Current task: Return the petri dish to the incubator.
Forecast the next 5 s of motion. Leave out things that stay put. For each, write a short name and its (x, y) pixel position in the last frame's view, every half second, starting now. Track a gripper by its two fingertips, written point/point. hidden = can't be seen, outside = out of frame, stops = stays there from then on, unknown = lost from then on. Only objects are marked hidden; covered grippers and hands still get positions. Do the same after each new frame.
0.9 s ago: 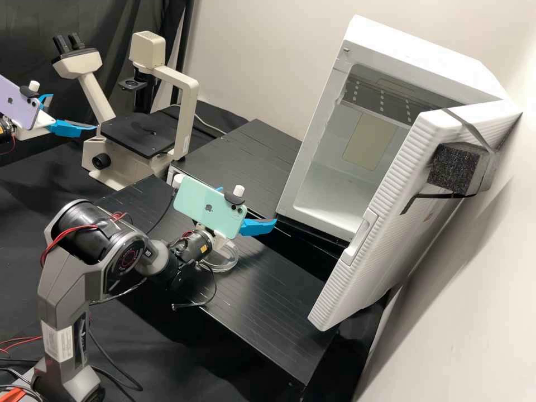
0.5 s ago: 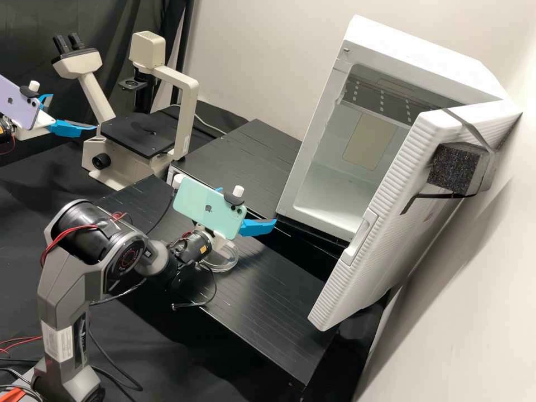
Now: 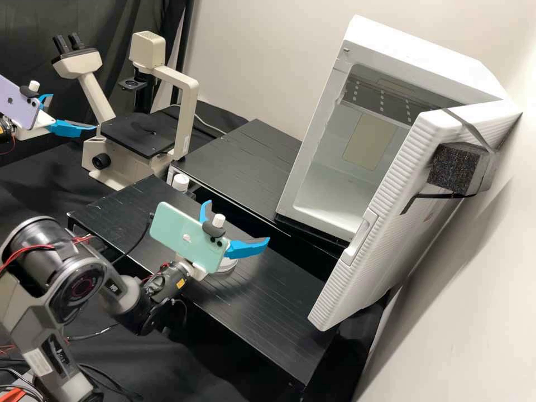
clear petri dish: (218, 254) (218, 254) (218, 254) (218, 253) (217, 252) (218, 253) (281, 236) (347, 218) (360, 202) (354, 195) (352, 194)
robot's right gripper: (268, 241)/(212, 204) (248, 264)/(189, 231) (246, 267)/(199, 240) (245, 267)/(198, 241) (241, 264)/(193, 238) (239, 263)/(192, 237) (293, 262)/(249, 227) (380, 231)/(336, 195) (393, 216)/(351, 182) (384, 207)/(344, 176) (378, 209)/(340, 180)

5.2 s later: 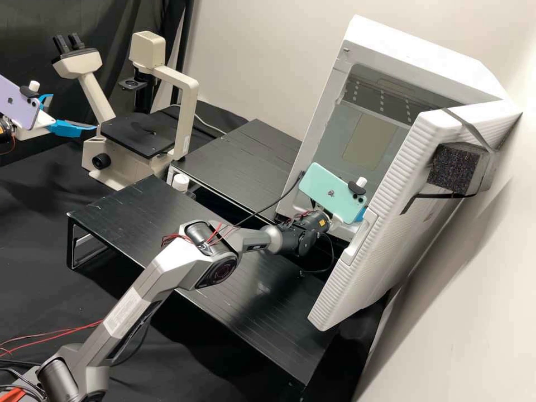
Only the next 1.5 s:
robot's right gripper: (377, 211)/(340, 181) (379, 218)/(334, 180) (375, 222)/(327, 186) (370, 254)/(324, 203)

